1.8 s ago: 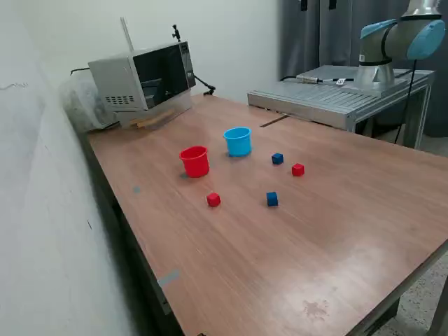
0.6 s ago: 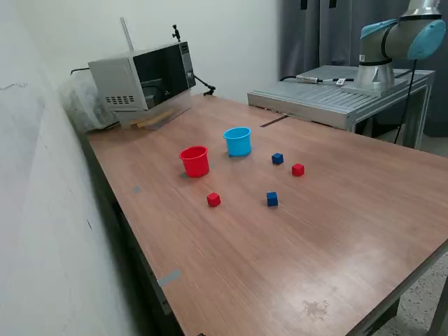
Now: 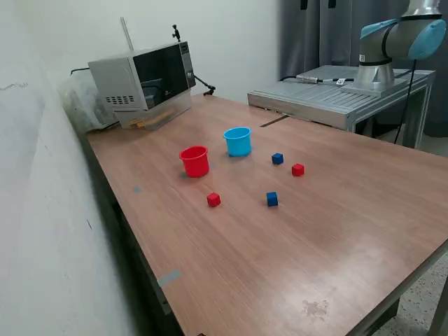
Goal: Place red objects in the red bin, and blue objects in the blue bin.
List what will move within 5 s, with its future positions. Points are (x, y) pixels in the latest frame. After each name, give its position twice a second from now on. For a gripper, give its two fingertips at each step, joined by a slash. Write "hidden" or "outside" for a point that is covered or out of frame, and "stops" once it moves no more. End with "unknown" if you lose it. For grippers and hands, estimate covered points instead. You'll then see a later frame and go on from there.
gripper: (304, 9)/(330, 7) (291, 36)/(315, 37) (285, 99)/(306, 105) (283, 135)/(304, 142) (270, 145)/(289, 154) (257, 147)/(275, 156) (258, 147)/(275, 155) (266, 147)/(284, 155) (271, 149)/(292, 157) (276, 153)/(285, 156) (278, 155)/(278, 155)

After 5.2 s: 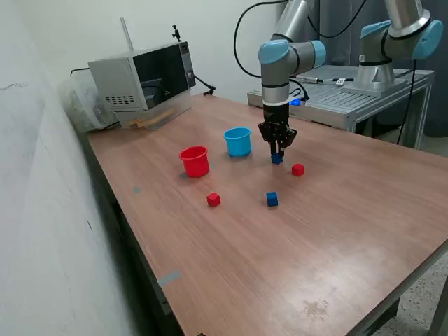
blue cube: (277, 158) (273, 148) (261, 125) (241, 115) (239, 114) hidden hidden hidden hidden hidden hidden
gripper: (278, 155)/(278, 155) (274, 145)/(274, 145) (262, 123)/(262, 123) (242, 112)/(242, 112) (239, 110)/(239, 110) (234, 106)/(242, 110) (228, 95)/(242, 102) (259, 54)/(281, 57) (317, 19)/(352, 16) (340, 41)/(382, 39) (332, 130)/(371, 137)

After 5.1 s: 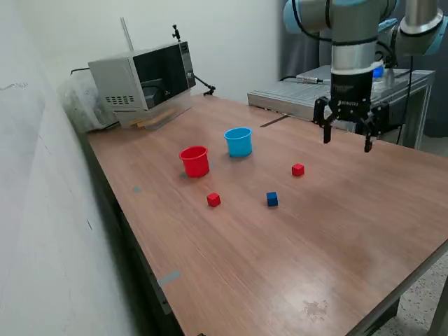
gripper: (329, 142)/(368, 150) (302, 176)/(335, 188) (274, 188)/(302, 202) (249, 181)/(270, 196) (256, 184)/(279, 199) (261, 184)/(282, 200) (261, 181)/(275, 199) (267, 179)/(277, 198) (276, 180)/(286, 200) stops

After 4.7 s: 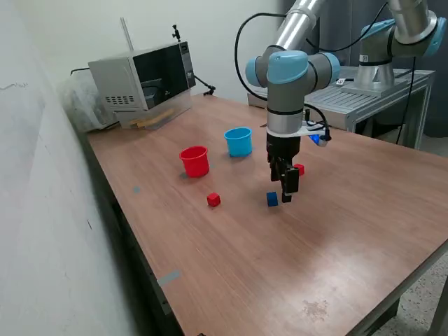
blue cube: (272, 199) (272, 199) (272, 199) (272, 199) (272, 199) (272, 199) (268, 188) (258, 146) (246, 113) (247, 111) (249, 110)
gripper: (276, 181)/(287, 201) (274, 182)/(285, 201) (272, 183)/(283, 202) (272, 184)/(282, 203) (274, 192)/(278, 201) (275, 198)/(275, 198) (273, 192)/(273, 192) (261, 147)/(261, 147) (248, 112)/(248, 112) (250, 109)/(250, 109) (251, 109)/(251, 109)

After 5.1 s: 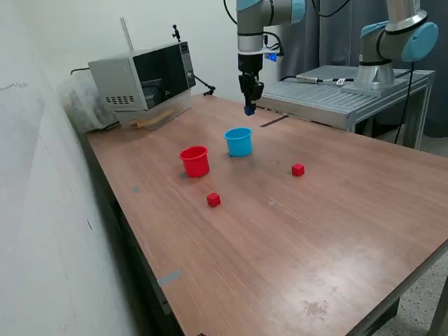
gripper: (251, 109)/(251, 109) (249, 110)/(249, 110) (247, 113)/(247, 113) (243, 112)/(243, 112) (242, 112)/(242, 112) (235, 102)/(246, 110) (265, 85)/(285, 90) (313, 75)/(343, 77) (310, 97)/(341, 100) (299, 124)/(327, 131) (296, 146)/(321, 155)

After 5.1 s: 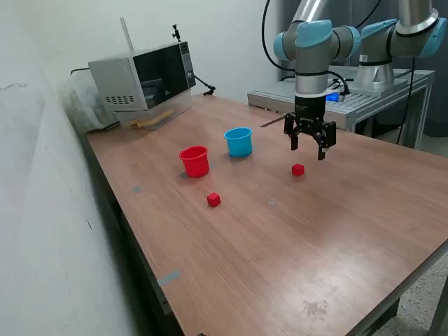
red cube: (298, 169) (298, 169) (298, 169) (298, 169) (298, 169) (298, 169) (298, 169) (289, 160) (266, 135) (244, 111) (202, 116)
gripper: (296, 149)/(321, 158) (289, 155)/(312, 164) (287, 157)/(308, 166) (289, 158)/(311, 168) (290, 160)/(312, 169) (289, 162)/(311, 172) (299, 171)/(299, 171) (298, 167)/(298, 167) (284, 134)/(284, 134) (245, 113)/(245, 113) (204, 118)/(204, 118)

